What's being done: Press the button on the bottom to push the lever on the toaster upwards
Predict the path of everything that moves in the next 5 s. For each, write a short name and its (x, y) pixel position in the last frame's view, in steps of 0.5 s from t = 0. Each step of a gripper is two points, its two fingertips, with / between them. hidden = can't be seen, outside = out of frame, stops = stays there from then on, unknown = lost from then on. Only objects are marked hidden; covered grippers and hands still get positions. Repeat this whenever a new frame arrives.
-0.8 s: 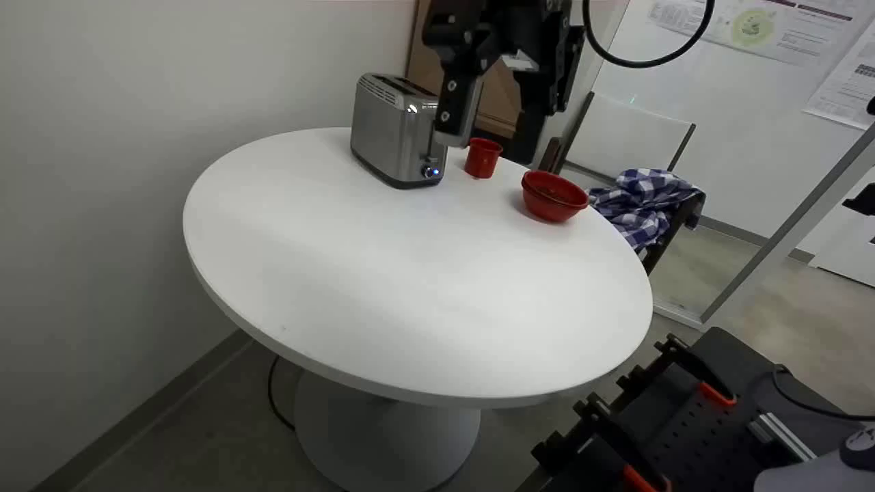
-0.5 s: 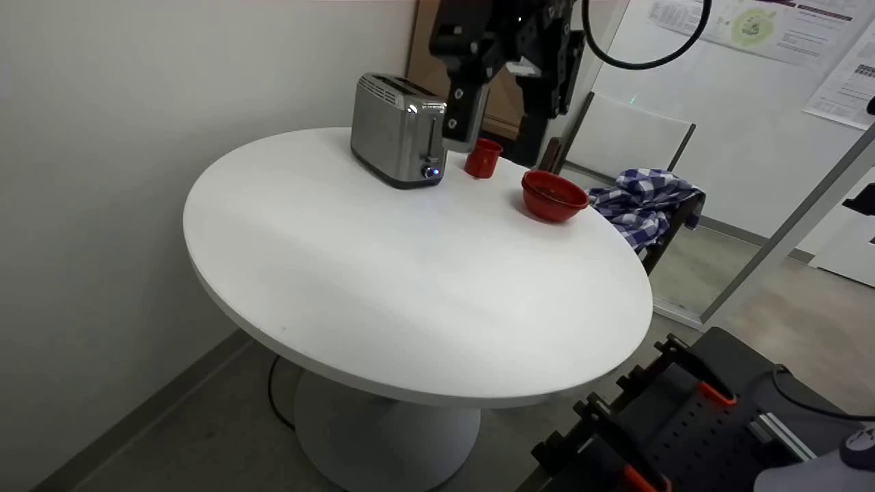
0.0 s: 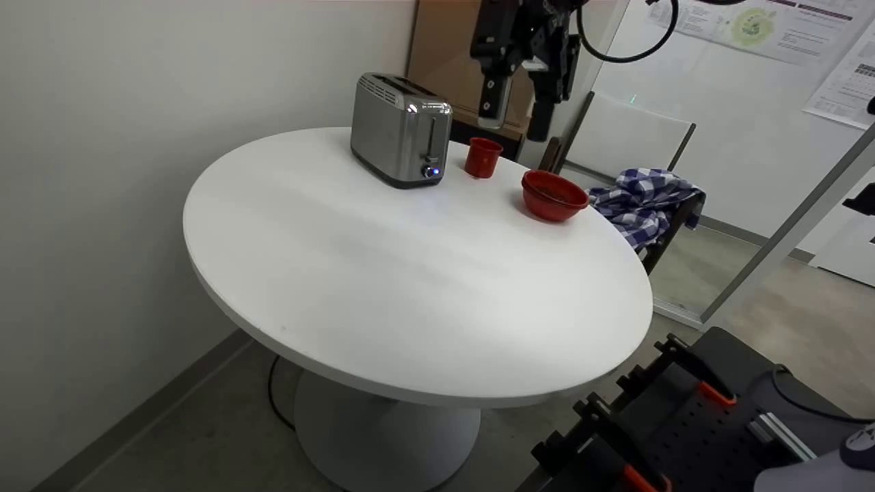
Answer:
gripper: (535, 141)/(493, 129) (541, 132)/(506, 132) (521, 149)/(493, 165) (509, 154)/(480, 170) (507, 154)/(477, 165) (488, 164)/(458, 176) (486, 174)/(456, 185) (481, 172)/(450, 181) (475, 170)/(444, 178) (466, 168)/(435, 175) (465, 168)/(435, 175)

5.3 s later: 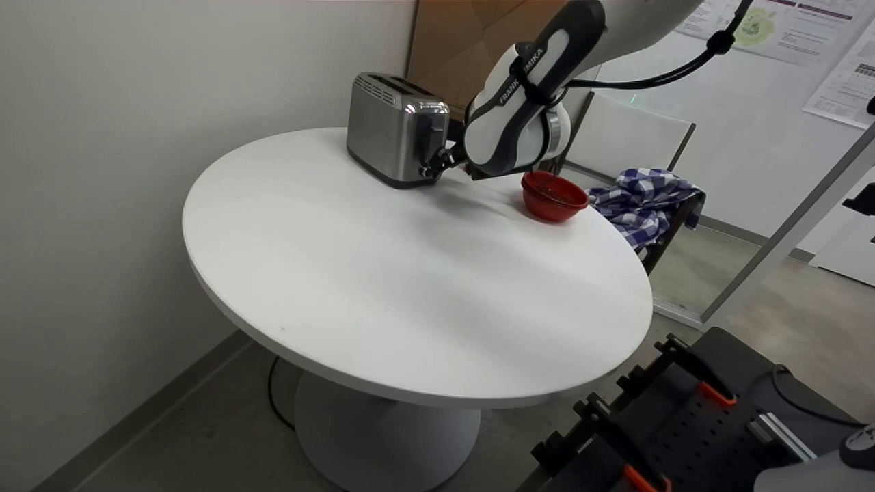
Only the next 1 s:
gripper: (464, 172)/(433, 177) (446, 178)/(414, 175) (474, 180)/(439, 167)

